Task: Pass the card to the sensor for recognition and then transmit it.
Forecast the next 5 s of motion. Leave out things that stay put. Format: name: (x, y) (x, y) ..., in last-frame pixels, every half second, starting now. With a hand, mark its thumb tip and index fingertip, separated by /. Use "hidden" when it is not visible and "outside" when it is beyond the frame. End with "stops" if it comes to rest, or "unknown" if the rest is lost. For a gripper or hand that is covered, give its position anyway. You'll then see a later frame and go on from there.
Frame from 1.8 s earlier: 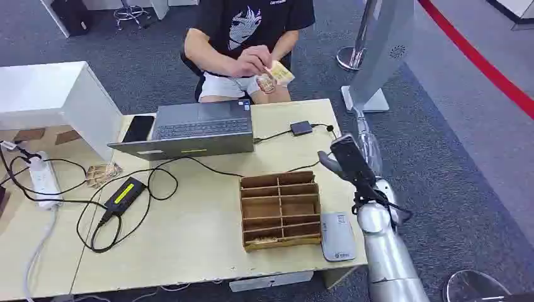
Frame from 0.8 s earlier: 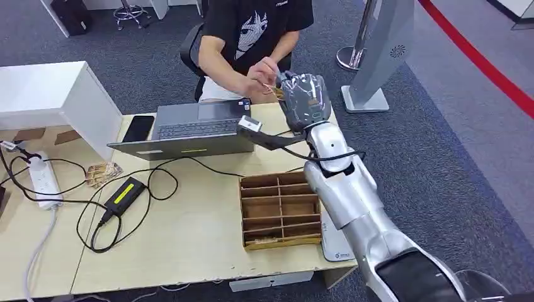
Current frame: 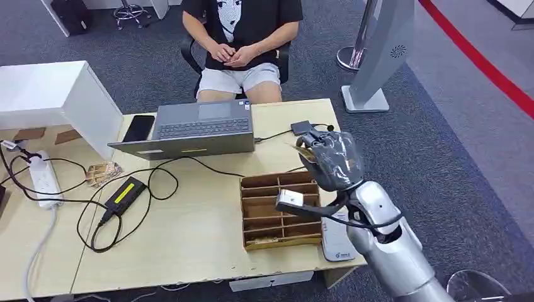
yellow printed card: (304, 153) (348, 188) (350, 211) (340, 217) (340, 189) (287, 132) (236, 111) (232, 110) (237, 91) hidden hidden
gray robot hand: (301, 155)/(299, 143) (343, 190)/(341, 180) (347, 214)/(342, 204) (339, 219)/(333, 211) (340, 192)/(335, 182) (290, 135)/(285, 124) (241, 115)/(235, 103) (238, 115)/(232, 102) (243, 97)/(237, 83) (204, 105)/(197, 49) (224, 156)/(214, 87)
human hand on the left: (229, 55)/(234, 55) (221, 60)/(218, 69) (221, 62)/(217, 72) (223, 63)/(219, 74) (226, 62)/(223, 74) (231, 63)/(229, 75) (225, 84)/(226, 94) (226, 99)/(229, 110) (233, 85)/(236, 95) (279, 83)/(279, 93) (269, 88)/(272, 97)
human hand on the right: (231, 59)/(225, 64) (221, 64)/(218, 70) (220, 64)/(217, 72) (222, 64)/(219, 73) (225, 64)/(222, 74) (228, 68)/(224, 78) (231, 75)/(228, 83) (233, 78)/(232, 86) (244, 69)/(241, 80) (275, 81)/(272, 93) (275, 84)/(270, 95)

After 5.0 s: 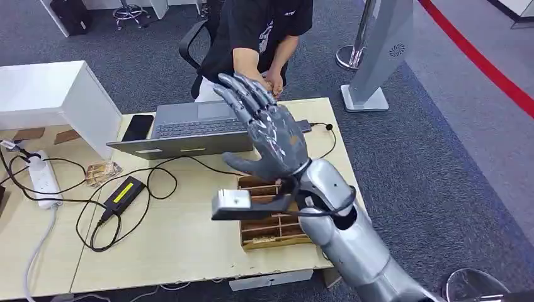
gray robot hand: (224, 156)/(214, 87) (235, 197)/(224, 138) (247, 238)/(234, 189) (249, 262)/(228, 221) (247, 269)/(220, 232) (251, 268)/(222, 230) (254, 270)/(226, 230) (260, 262)/(234, 221) (260, 257)/(237, 216) (259, 252)/(238, 214) (261, 242)/(249, 219)
human hand on the left: (269, 88)/(272, 97) (302, 132)/(301, 147) (335, 175)/(329, 197) (333, 144)/(331, 161) (303, 93)/(307, 100) (273, 84)/(276, 89) (266, 82)/(272, 87) stops

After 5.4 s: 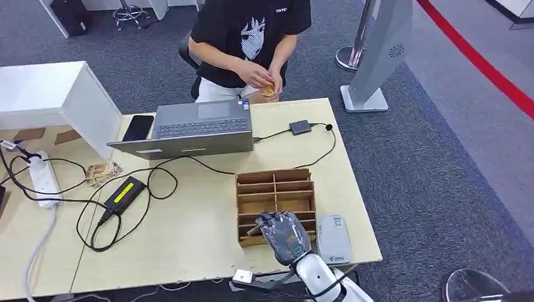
yellow printed card: (269, 90) hidden hidden hidden hidden hidden (271, 101) (286, 154) (301, 207) (306, 230) (305, 231)
yellow printed card: (258, 230) (262, 184) (266, 138) (270, 92) (267, 87) (264, 82) (262, 79) hidden hidden hidden hidden
gray robot hand: (262, 234)/(257, 222) (266, 189)/(263, 174) (271, 143)/(269, 125) (275, 98)/(275, 77) (325, 128)/(325, 105) (375, 159)/(375, 133) (405, 177)/(406, 150) outside outside outside outside
human hand on the left: (269, 82)/(274, 85) (266, 84)/(271, 84) (264, 86)/(269, 83) (261, 88)/(267, 82) (260, 85)/(264, 83) (259, 82)/(261, 84) (264, 100)/(267, 106) (280, 151)/(285, 159) (296, 202)/(303, 211) (292, 226)/(296, 237) (275, 231)/(272, 246)
human hand on the right: (276, 88)/(267, 97) (273, 84)/(265, 91) (270, 79)/(263, 86) (267, 74)/(261, 81) (266, 76)/(261, 82) (264, 77)/(261, 83) (265, 79)/(263, 86) (270, 82)/(267, 89) (274, 85)/(272, 92) stops

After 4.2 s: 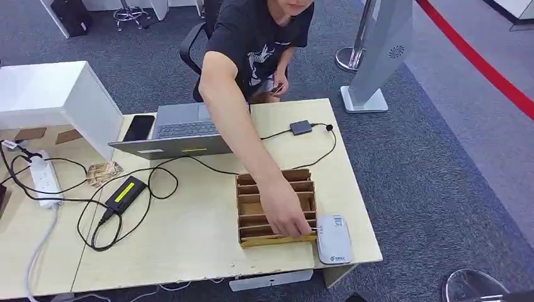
yellow printed card: (307, 229) (306, 230) (304, 232) (303, 233) (300, 233) (297, 233) stops
human hand on the left: (303, 223)/(310, 232) (286, 228)/(287, 241) (268, 234)/(263, 249) (270, 229)/(262, 247) (301, 209)/(296, 227) (331, 188)/(330, 207) (343, 157)/(346, 173) (327, 109)/(333, 119) (279, 73)/(284, 82) (247, 61)/(245, 68) (227, 53)/(221, 60)
human hand on the right: (275, 86)/(274, 93) (276, 86)/(274, 93) (276, 86)/(275, 93) (277, 85)/(275, 93) (277, 83)/(276, 91) (278, 81)/(276, 89) (279, 80)/(276, 88) (281, 79)/(277, 88) (285, 78)/(279, 86) (249, 69)/(246, 75) (227, 63)/(225, 68)

